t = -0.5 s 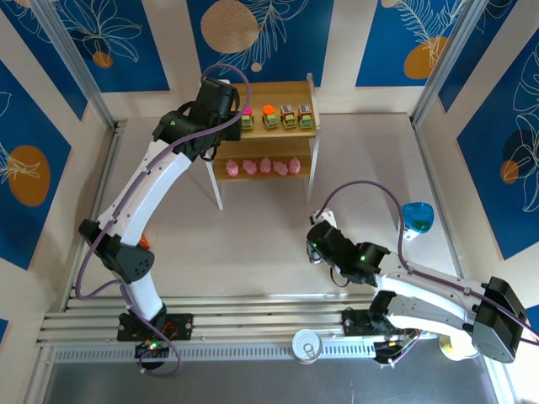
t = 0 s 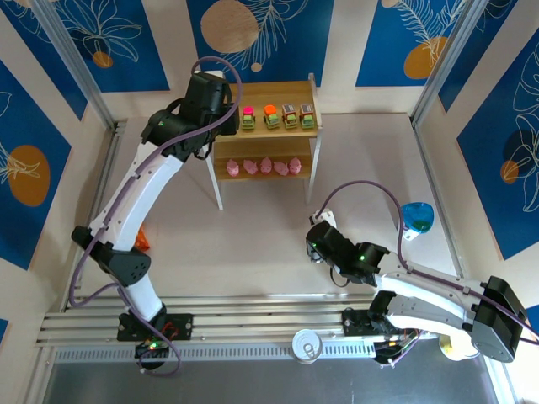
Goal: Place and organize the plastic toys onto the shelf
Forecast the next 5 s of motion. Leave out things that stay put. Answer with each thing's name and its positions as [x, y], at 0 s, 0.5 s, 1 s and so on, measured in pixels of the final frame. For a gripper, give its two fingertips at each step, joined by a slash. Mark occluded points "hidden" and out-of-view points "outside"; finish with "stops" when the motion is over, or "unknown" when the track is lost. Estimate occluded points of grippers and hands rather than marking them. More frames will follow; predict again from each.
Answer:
robot's left gripper: [213, 113]/[230, 113] [204, 109]/[227, 108] [177, 130]/[216, 132] [164, 170]/[200, 171] [152, 194]/[185, 191] [154, 200]/[186, 197] [153, 199]/[183, 197] [158, 195]/[187, 196] [167, 191]/[194, 195] stops
robot's right gripper: [312, 237]/[318, 236] [310, 238]/[320, 235] [309, 238]/[324, 234] [313, 230]/[337, 226] [340, 207]/[366, 210] [352, 195]/[379, 201] [347, 191]/[374, 195] [349, 183]/[376, 186] [348, 181]/[374, 182] [344, 182]/[367, 182] [338, 189]/[361, 187]

